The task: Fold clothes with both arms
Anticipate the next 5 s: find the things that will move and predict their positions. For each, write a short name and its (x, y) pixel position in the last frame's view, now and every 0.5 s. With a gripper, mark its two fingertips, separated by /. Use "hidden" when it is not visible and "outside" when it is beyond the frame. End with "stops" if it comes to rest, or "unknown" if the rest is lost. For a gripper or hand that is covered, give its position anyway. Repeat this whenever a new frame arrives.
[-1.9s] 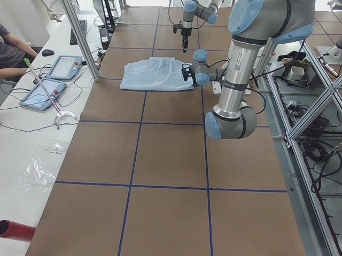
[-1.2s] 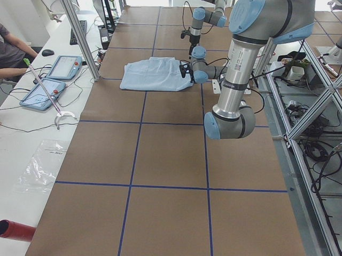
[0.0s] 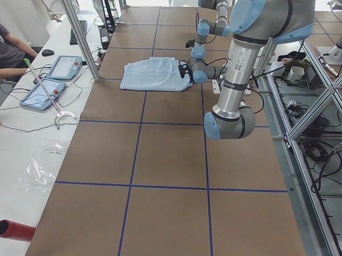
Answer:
light blue shirt: (157, 75) (157, 75) (157, 75) (157, 75) (157, 75) (157, 74) (157, 73) (162, 74) (169, 76) (176, 78) (172, 79)
robot's left gripper: (191, 82)/(191, 82) (191, 82)/(191, 82) (190, 82)/(190, 82) (190, 83)/(190, 82) (190, 83)/(190, 83) (190, 82)/(190, 82) (192, 77)/(192, 77) (203, 68)/(203, 68) (214, 63)/(214, 63) (210, 68)/(210, 68) (187, 72)/(187, 72)
robot's right gripper: (191, 69)/(198, 64) (192, 69)/(198, 65) (193, 69)/(198, 66) (194, 70)/(198, 67) (196, 69)/(196, 68) (194, 68)/(194, 68) (194, 65)/(194, 65) (201, 62)/(201, 62) (210, 55)/(210, 55) (203, 55)/(203, 55) (188, 57)/(188, 57)

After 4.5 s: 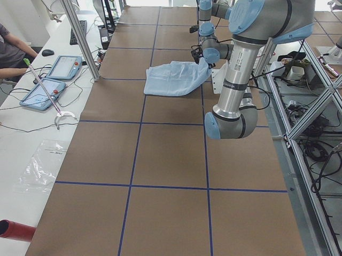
light blue shirt: (176, 78) (172, 79) (168, 80) (165, 80) stops
robot's left gripper: (210, 68)/(210, 68) (187, 72)/(187, 72) (165, 77)/(165, 77) (153, 80)/(152, 80) (149, 86)/(149, 86) (148, 87)/(148, 87) (149, 90)/(148, 85) (143, 96)/(141, 84) (127, 110)/(128, 98) (126, 135)/(132, 122) (135, 155)/(144, 141)
robot's right gripper: (203, 55)/(203, 55) (188, 57)/(188, 57) (169, 58)/(169, 58) (157, 62)/(157, 62) (151, 64)/(151, 64) (147, 67)/(147, 67) (146, 68)/(148, 67) (142, 62)/(145, 56) (142, 39)/(142, 33) (152, 19)/(150, 14) (160, 10)/(158, 5)

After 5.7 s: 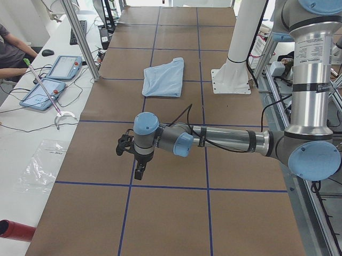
robot's left gripper: (140, 177)/(146, 160) (142, 181)/(149, 164) (143, 187)/(149, 169) (143, 188)/(149, 170) (144, 188)/(149, 170) (144, 187)/(148, 169) stops
robot's right gripper: (164, 4)/outside (166, 5)/(167, 1) (169, 6)/(170, 2) (170, 5)/(172, 2) stops

